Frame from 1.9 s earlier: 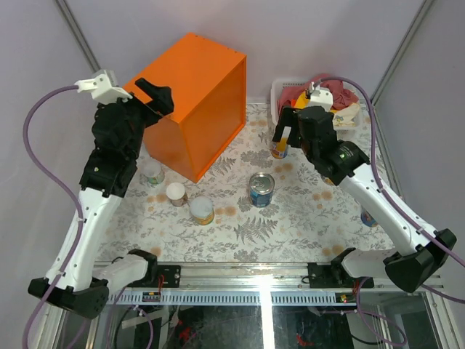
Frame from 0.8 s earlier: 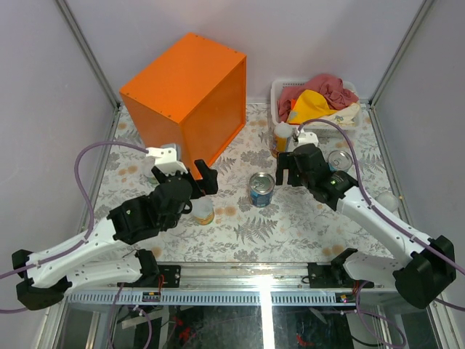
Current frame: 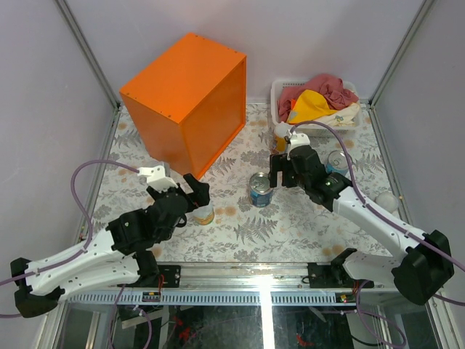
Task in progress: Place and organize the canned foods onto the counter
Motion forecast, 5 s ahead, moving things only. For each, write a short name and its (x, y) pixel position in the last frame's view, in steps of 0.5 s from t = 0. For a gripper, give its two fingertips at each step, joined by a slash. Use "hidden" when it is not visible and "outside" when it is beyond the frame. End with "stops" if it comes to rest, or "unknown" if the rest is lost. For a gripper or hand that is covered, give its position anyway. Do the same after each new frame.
dark blue soup can: (261, 190) (261, 190) (261, 190) (261, 189) (260, 189) (259, 187) (247, 159) (224, 116) (213, 97) (207, 88) (198, 81)
robot's left gripper: (184, 192)/(208, 185) (182, 194)/(205, 186) (181, 195)/(203, 186) (180, 194)/(202, 185) (181, 195)/(204, 186) (176, 195)/(199, 186) stops
robot's right gripper: (269, 176)/(291, 172) (260, 187)/(283, 181) (259, 196)/(281, 187) (256, 195)/(278, 186) (251, 193)/(272, 182) (249, 190)/(269, 180) (237, 162)/(258, 151) (210, 117)/(233, 103) (201, 101)/(224, 86) (195, 90)/(219, 75) (185, 85)/(208, 70)

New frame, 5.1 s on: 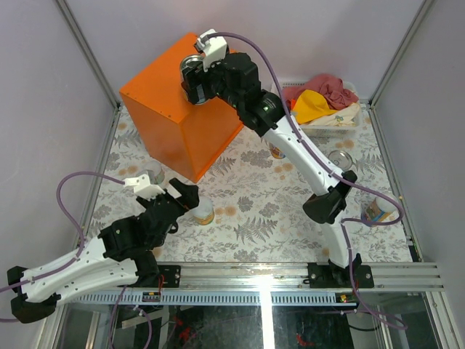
dark blue soup can: (195, 79) (189, 75) (195, 63) (209, 49) (208, 51) (206, 53) (204, 55) (204, 55) (204, 55) (204, 55) (202, 52)
robot's left gripper: (176, 197)/(198, 187) (174, 199)/(195, 190) (174, 199)/(196, 190) (177, 197)/(199, 189) (179, 195)/(200, 187) (184, 183)/(207, 178) (201, 156)/(228, 156) (202, 107)/(230, 104) (193, 74)/(220, 66) (199, 67)/(225, 59) (186, 64)/(210, 53)
robot's right gripper: (182, 83)/(206, 67) (175, 76)/(199, 62) (182, 62)/(205, 51) (195, 47)/(219, 37) (194, 53)/(218, 42) (192, 54)/(218, 41) (221, 50)/(248, 41) (275, 59)/(286, 57) (275, 77)/(287, 76) (273, 79)/(288, 78) (270, 81)/(285, 78)

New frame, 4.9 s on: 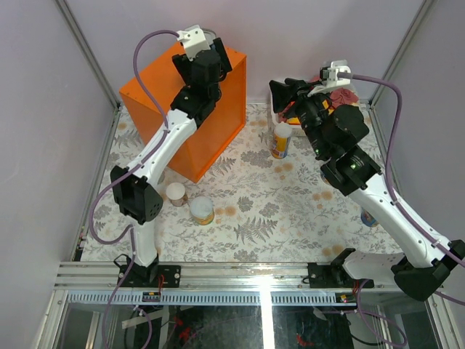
dark blue soup can: (203, 53) (194, 44) (191, 39) (191, 38) (186, 35) stops
robot's left gripper: (186, 65)/(211, 54) (179, 56)/(201, 44) (175, 50)/(196, 38) (173, 49)/(196, 39) (168, 49)/(191, 38) (171, 49)/(195, 41) (172, 51)/(196, 42) (173, 53)/(197, 44) (171, 55)/(196, 46) (191, 82)/(219, 75) (222, 132)/(250, 134)
robot's right gripper: (271, 81)/(286, 78) (265, 82)/(280, 80) (265, 82)/(279, 80) (265, 83)/(279, 81) (261, 85)/(275, 84) (257, 84)/(271, 82) (255, 85)/(270, 83) (251, 88)/(272, 85) (254, 92)/(278, 89) (288, 103)/(317, 106) (325, 134)/(352, 145)

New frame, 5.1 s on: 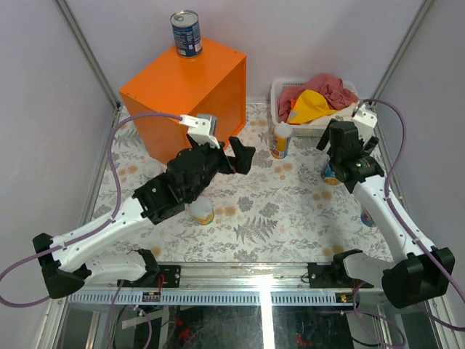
light blue soup can: (336, 168) (336, 168) (336, 168) (336, 168) (336, 168) (336, 168) (336, 168) (336, 168) (320, 170) (284, 175) (253, 180)
robot's left gripper: (226, 143)/(253, 147) (233, 157)/(260, 164) (235, 159)/(262, 167) (236, 159)/(262, 167) (237, 158)/(264, 167) (237, 160)/(264, 169) (238, 161)/(265, 170) (238, 162)/(264, 171) (226, 179)/(251, 187) (224, 191)/(247, 200) (220, 197)/(244, 206)
robot's right gripper: (329, 140)/(355, 152) (333, 149)/(356, 162) (329, 151)/(351, 163) (330, 150)/(352, 163) (332, 145)/(355, 158) (332, 150)/(354, 162) (331, 152)/(353, 165) (330, 155)/(350, 166) (315, 159)/(336, 168) (275, 166)/(297, 171) (239, 174)/(262, 174)

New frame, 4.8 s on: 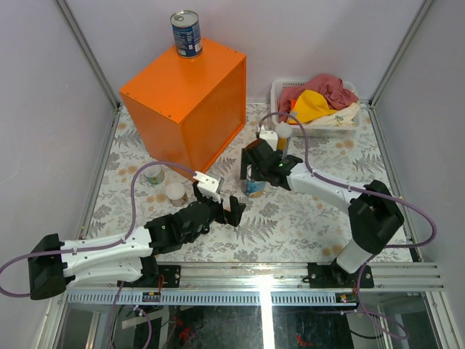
light blue soup can: (255, 180) (250, 181) (251, 185) (251, 185) (251, 185) (252, 184) (253, 181) (253, 181) (253, 178) (252, 174) (251, 161)
robot's left gripper: (222, 195)/(245, 205) (219, 197)/(243, 206) (224, 196)/(248, 206) (226, 195)/(249, 206) (233, 195)/(256, 207) (244, 188)/(267, 198) (240, 177)/(264, 184) (239, 172)/(263, 177) (242, 170)/(262, 174) (242, 170)/(262, 176) (243, 151)/(265, 157)
robot's right gripper: (244, 173)/(267, 173) (237, 176)/(261, 176) (239, 179)/(263, 178) (238, 171)/(262, 168) (250, 156)/(276, 154) (263, 148)/(289, 148) (266, 148)/(292, 148) (266, 149)/(292, 149) (266, 151)/(292, 150) (266, 151)/(292, 150) (270, 146)/(296, 146)

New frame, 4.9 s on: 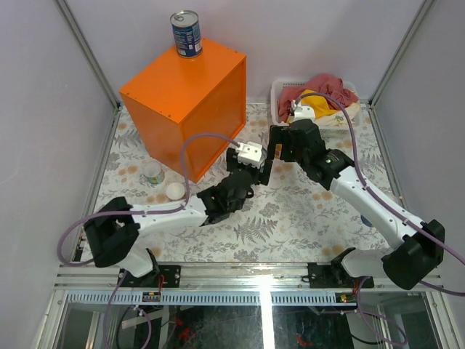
light blue soup can: (251, 167) (251, 124) hidden hidden (210, 58) stops
robot's left gripper: (243, 154)/(266, 160) (240, 116)/(266, 121) (212, 65)/(240, 65) (189, 55)/(215, 52) (188, 47)/(213, 43) (188, 46)/(213, 42) (189, 42)/(219, 35) (187, 37)/(217, 29) (177, 45)/(198, 39) (187, 70)/(206, 69) (198, 63)/(216, 62)
robot's right gripper: (269, 147)/(295, 147) (281, 133)/(308, 136) (282, 124)/(309, 128) (282, 123)/(308, 126) (281, 123)/(307, 127) stops

